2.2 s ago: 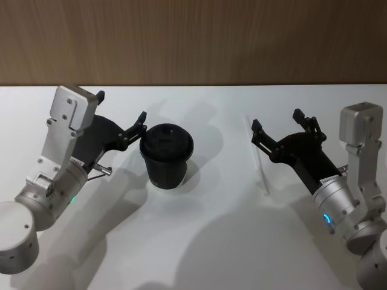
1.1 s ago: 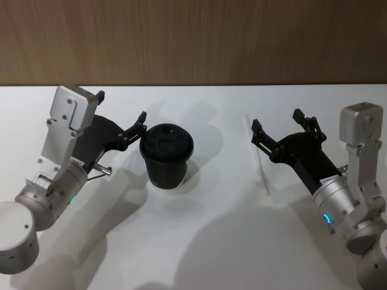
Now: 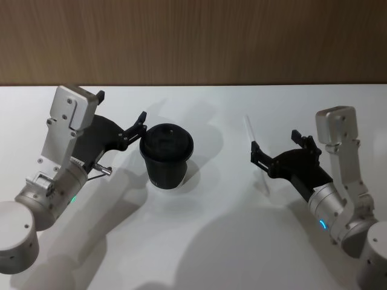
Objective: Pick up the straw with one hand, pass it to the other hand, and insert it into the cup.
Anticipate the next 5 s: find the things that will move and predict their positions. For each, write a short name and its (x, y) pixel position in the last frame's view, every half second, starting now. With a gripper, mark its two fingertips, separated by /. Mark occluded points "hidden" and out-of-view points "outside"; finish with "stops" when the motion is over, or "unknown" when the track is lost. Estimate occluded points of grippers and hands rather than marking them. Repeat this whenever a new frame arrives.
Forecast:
robot's right gripper: (255, 145)/(294, 133) (250, 154)/(287, 144) (250, 158)/(286, 148) (251, 162)/(287, 152) (252, 164)/(287, 154) (254, 165)/(283, 158) (260, 166)/(275, 162) (259, 168)/(271, 165) (259, 169)/(268, 166) (260, 169)/(263, 168) (263, 164)/(264, 164)

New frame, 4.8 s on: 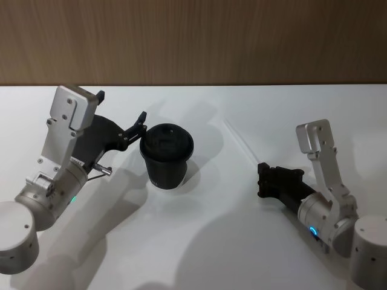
white straw: (250, 153) (257, 143) (249, 110) (240, 77) (232, 43) (208, 43) (185, 43) (167, 42) stops
robot's left gripper: (103, 93)/(143, 114) (103, 93)/(143, 114) (103, 93)/(143, 114) (103, 93)/(143, 114) (103, 93)/(143, 114) (103, 93)/(143, 114) (102, 92)/(142, 113) (101, 83)/(143, 102) (102, 65)/(142, 82) (102, 44)/(135, 59) (106, 25)/(127, 32)
robot's right gripper: (261, 167)/(263, 167) (266, 153)/(268, 153) (271, 119)/(272, 119) (264, 84)/(265, 84) (245, 64)/(247, 63) (217, 61)/(218, 60) (196, 65)/(196, 64) (190, 66)/(191, 65) stops

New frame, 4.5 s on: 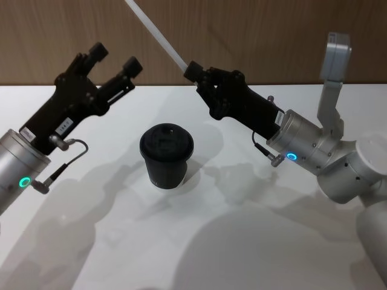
white straw: (164, 43) (164, 43) (164, 43) (164, 43) (164, 43) (164, 43) (164, 43) (163, 43) (160, 45) (153, 46) (150, 50)
robot's left gripper: (102, 44)/(135, 59) (106, 25)/(127, 32) (120, 17)/(135, 16) (135, 16)/(147, 11) (143, 17)/(154, 10) (148, 17)/(159, 9) (152, 13)/(159, 8) (151, 12)/(153, 11) (145, 17)/(146, 17) (138, 19)/(138, 18) (139, 20)/(139, 20)
robot's right gripper: (188, 67)/(188, 66) (188, 66)/(188, 66) (188, 66)/(188, 66) (188, 66)/(188, 66) (188, 66)/(188, 66) (188, 66)/(188, 66) (188, 66)/(188, 66) (188, 66)/(188, 66) (188, 66)/(189, 65) (180, 70)/(189, 58) (175, 76)/(194, 53)

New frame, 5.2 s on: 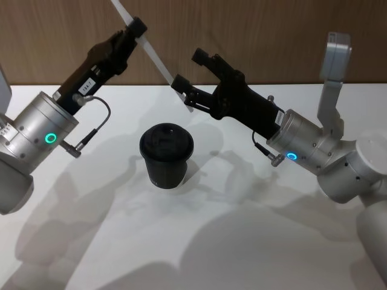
white straw: (149, 51) (145, 55) (141, 59) (144, 64) (146, 67) (149, 68) (152, 72) (156, 79) (157, 86) (160, 105) (161, 117)
robot's left gripper: (139, 21)/(140, 21) (140, 27)/(140, 28) (140, 38)/(142, 38) (145, 45)/(146, 46) (146, 49)/(147, 50) (149, 50)/(150, 50) (154, 53)/(155, 54) (158, 62)/(159, 62) (160, 70)/(161, 71) (158, 72)/(165, 75) (148, 68)/(170, 78)

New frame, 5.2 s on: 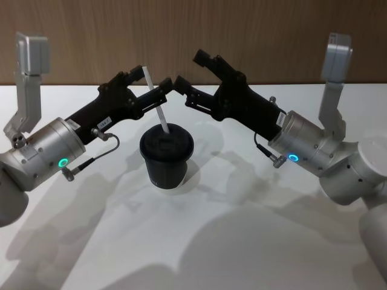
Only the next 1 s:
robot's left gripper: (142, 69)/(169, 81) (134, 74)/(164, 88) (131, 79)/(163, 94)
robot's right gripper: (176, 80)/(197, 53) (188, 93)/(212, 67) (206, 104)/(231, 78)

